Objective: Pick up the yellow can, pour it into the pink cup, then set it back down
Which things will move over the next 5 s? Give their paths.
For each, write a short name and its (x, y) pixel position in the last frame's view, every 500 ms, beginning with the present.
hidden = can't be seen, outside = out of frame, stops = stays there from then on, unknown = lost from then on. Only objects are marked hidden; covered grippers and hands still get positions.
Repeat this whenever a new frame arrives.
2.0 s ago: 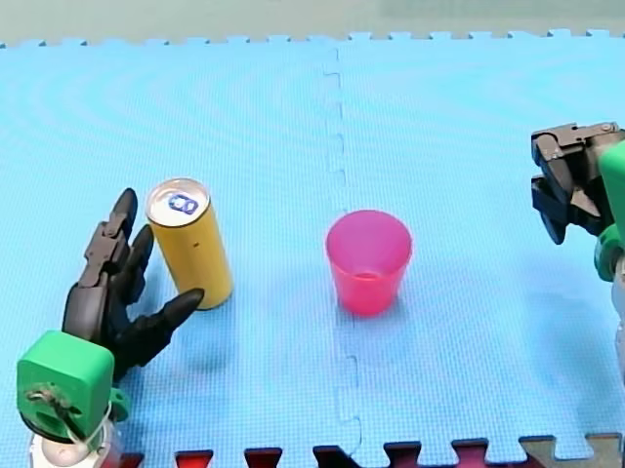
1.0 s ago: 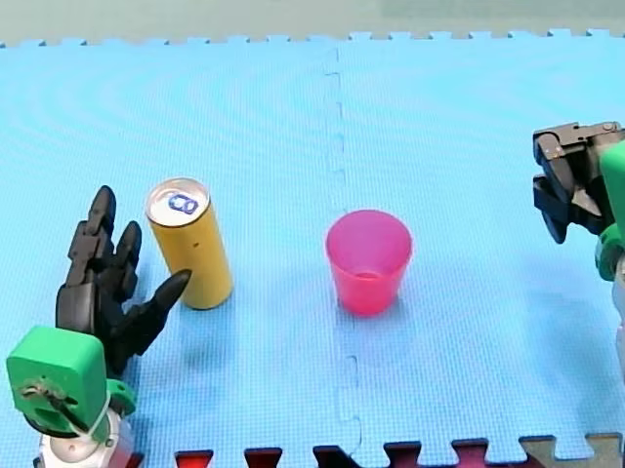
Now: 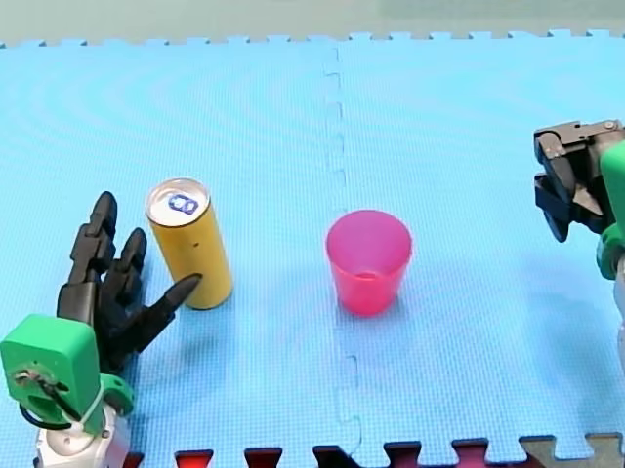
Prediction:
yellow can: (190, 245) (190, 245) (190, 245) (190, 245) (190, 245) (190, 245) (190, 245) (190, 245) (196, 246) (205, 246) (211, 246)
robot's left hand: (172, 248) (182, 257) (180, 247) (186, 241) (194, 241) (194, 232) (203, 232) (203, 227) (208, 223) (221, 221) (234, 230)

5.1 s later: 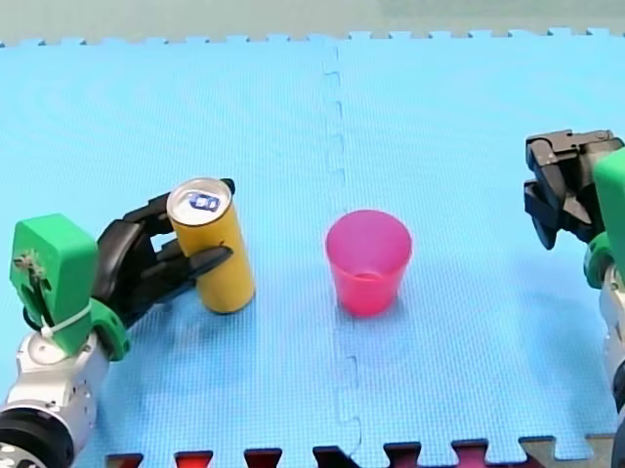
yellow can: (212, 246) (209, 242) (200, 227) (191, 211) (190, 182) (195, 150) (199, 133) (216, 123) (254, 114) (285, 122) (290, 135)
robot's left hand: (237, 234) (239, 252) (227, 240) (217, 207) (212, 190) (220, 143) (222, 133) (231, 127) (274, 115) (307, 131) (297, 139)
robot's right hand: (528, 212) (525, 212) (525, 212) (526, 213) (522, 212) (519, 210) (516, 210) (508, 212) stops

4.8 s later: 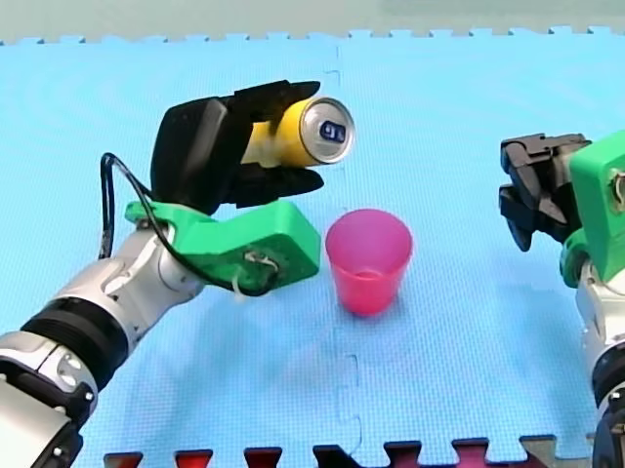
yellow can: (291, 135) (289, 135) (288, 130) (291, 126) (309, 130) (318, 136) (315, 139) (313, 136) (289, 127) (256, 126) (238, 131)
robot's left hand: (303, 140) (293, 135) (288, 132) (289, 119) (311, 119) (316, 130) (310, 134) (307, 131) (290, 121) (265, 123) (257, 136)

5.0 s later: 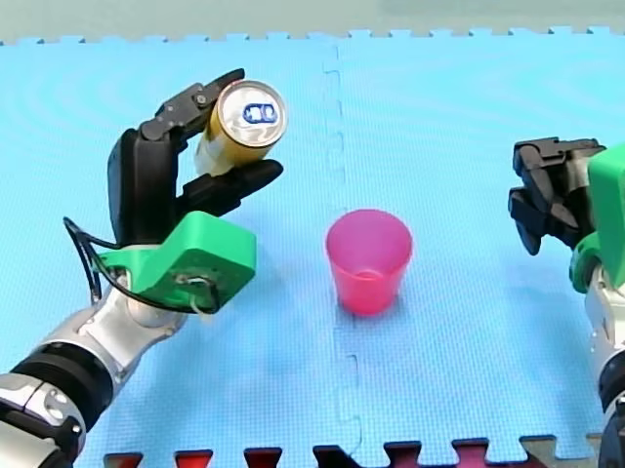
yellow can: (238, 131) (211, 160) (187, 187) (204, 215) (207, 234) stops
robot's left hand: (257, 136) (214, 156) (209, 181) (223, 208) (229, 227) (226, 230) (228, 232) (213, 237) (208, 235) (200, 243) (183, 254)
robot's right hand: (515, 215) (517, 211) (523, 208) (529, 207) (531, 207) (533, 207) (536, 205) (536, 205) (535, 203) (534, 205) (538, 203)

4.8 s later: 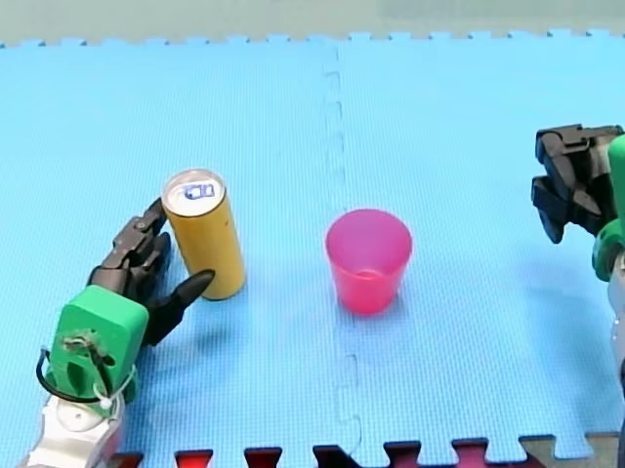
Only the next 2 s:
robot's left hand: (190, 251) (182, 257) (180, 265) stops

